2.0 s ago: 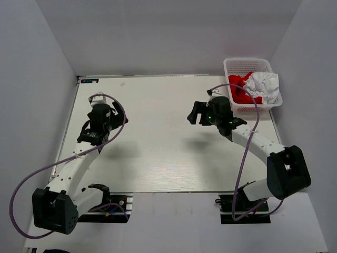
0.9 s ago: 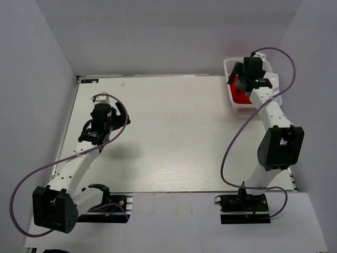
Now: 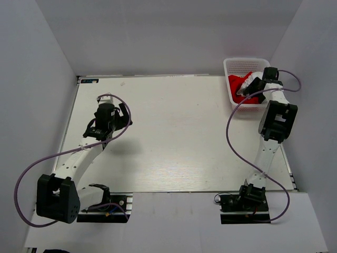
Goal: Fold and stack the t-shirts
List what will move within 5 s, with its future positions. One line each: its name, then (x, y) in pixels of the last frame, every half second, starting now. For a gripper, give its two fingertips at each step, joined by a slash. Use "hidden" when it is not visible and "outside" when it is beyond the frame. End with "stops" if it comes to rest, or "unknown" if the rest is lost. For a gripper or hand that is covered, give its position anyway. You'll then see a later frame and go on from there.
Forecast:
red t-shirt: (243, 90) (241, 91) (252, 76) (250, 77) (242, 95) (241, 97) (240, 96) (244, 87) (260, 56) (248, 54) (181, 64)
white t-shirt: (258, 86) (258, 86) (270, 63) (268, 64) (259, 85) (258, 88) (259, 89) (260, 89) (261, 94) (264, 95) (261, 94)
robot's right gripper: (244, 95)/(252, 101) (247, 92)/(248, 93) (275, 40)/(277, 41) (273, 39)/(274, 40) (260, 63)/(273, 73) (236, 93)/(249, 98) (239, 101)/(242, 102) (244, 81)/(244, 81) outside outside (192, 2)/(192, 2)

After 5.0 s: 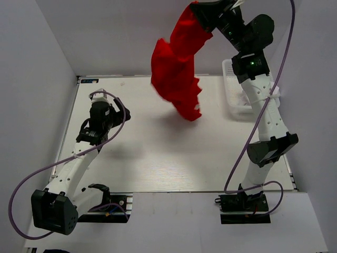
red t-shirt: (179, 64) (169, 108) (172, 118) (173, 120) (174, 116) (176, 106) (232, 103) (236, 117) (178, 147) stops
robot's left gripper: (113, 117)/(128, 111) (113, 123)/(127, 114) (125, 131)/(139, 124) (140, 123)/(145, 121) (144, 120)/(144, 120) (131, 87)/(131, 87) (73, 54)/(73, 54) (102, 62)/(102, 62) (103, 97)/(120, 89) (136, 137)/(150, 132) (145, 133)/(159, 129)
robot's right gripper: (192, 2)/(192, 2) (197, 79)/(210, 82) (198, 105)/(213, 107) (202, 117)/(217, 119) (209, 120)/(209, 120) (224, 80)/(224, 80) (271, 44)/(271, 44) (221, 29)/(221, 29) (144, 99)/(150, 97) (183, 119)/(198, 119) (196, 144)/(211, 145)

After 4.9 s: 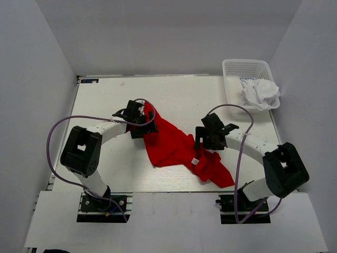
red t-shirt: (179, 148) (179, 148) (179, 148) (179, 147) (179, 147) (189, 136) (181, 118) (178, 97) (194, 118) (181, 121) (178, 122)
robot's left gripper: (144, 136)/(158, 132) (142, 130)/(156, 126) (148, 131)/(164, 130) (169, 141)/(181, 145) (171, 144)/(171, 144) (153, 131)/(153, 131) (114, 95)/(114, 95) (49, 105)/(49, 105) (100, 92)/(100, 92) (119, 109)/(119, 109) (102, 118)/(115, 109)
robot's right gripper: (197, 148)/(212, 148) (189, 137)/(203, 136) (190, 139)/(190, 139) (193, 136)/(193, 136) (195, 137)/(195, 137) (202, 128)/(202, 128) (231, 79)/(231, 79) (277, 47)/(277, 47) (249, 33)/(249, 33) (195, 68)/(195, 68) (177, 81)/(192, 77)

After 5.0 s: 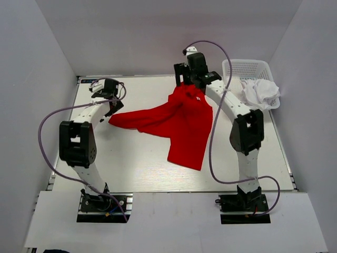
red t-shirt: (178, 122) (178, 122) (180, 120) (190, 119) (190, 119) (190, 119) (190, 119) (188, 116) (182, 106) (197, 101) (187, 116)
robot's left gripper: (102, 118)/(115, 109) (108, 131)/(121, 121) (107, 134)/(121, 125) (113, 137)/(126, 128) (126, 146)/(137, 141) (136, 145)/(136, 145) (135, 145)/(135, 145) (135, 145)/(135, 145) (127, 100)/(127, 100) (86, 78)/(86, 78) (51, 83)/(51, 83)
robot's right gripper: (177, 81)/(192, 77) (172, 139)/(186, 136) (177, 134)/(191, 132) (194, 126)/(209, 125) (199, 125)/(215, 127) (210, 129)/(226, 133) (216, 147)/(231, 151) (220, 150)/(220, 150) (242, 92)/(242, 92) (303, 44)/(303, 44) outside

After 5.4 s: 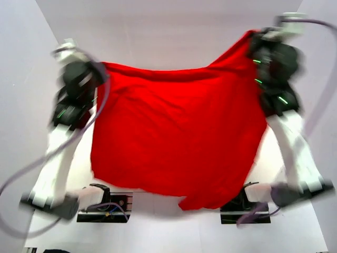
red t-shirt: (180, 128) (172, 139) (171, 142) (170, 139) (168, 123) (167, 118) stops
robot's left gripper: (102, 64)/(102, 64) (107, 105)/(120, 98) (116, 101)/(130, 94) (121, 113)/(134, 107) (117, 100)/(129, 93) (107, 110)/(120, 101) (103, 162)/(114, 150) (104, 158)/(111, 150) (110, 149)/(110, 149) stops
robot's right gripper: (252, 32)/(252, 32) (198, 81)/(212, 81) (196, 97)/(211, 99) (204, 127)/(219, 129) (197, 103)/(210, 104) (200, 100)/(216, 100) (201, 109)/(216, 112) (199, 111)/(214, 114) (209, 139)/(224, 143) (205, 173)/(216, 173) (205, 159)/(205, 159)

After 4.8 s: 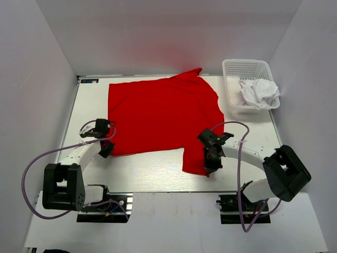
red t-shirt: (167, 119) (166, 113) (165, 109) (163, 105) (163, 104) (163, 104) (163, 110) (164, 122) (164, 126) stops
robot's left gripper: (109, 153)/(109, 153) (107, 143)/(107, 143) (106, 130)/(106, 130) (103, 124)/(103, 124) (93, 121)/(102, 108) (108, 123)/(118, 111) (108, 133)/(120, 122) (104, 146)/(115, 133) (101, 141)/(112, 128) stops
robot's right gripper: (208, 172)/(208, 172) (205, 137)/(205, 137) (206, 111)/(206, 111) (206, 100)/(206, 100) (190, 92)/(202, 95) (196, 115)/(210, 119) (201, 128)/(215, 132) (196, 140)/(210, 143) (187, 138)/(199, 140) (186, 134)/(197, 136) (191, 131)/(191, 131)

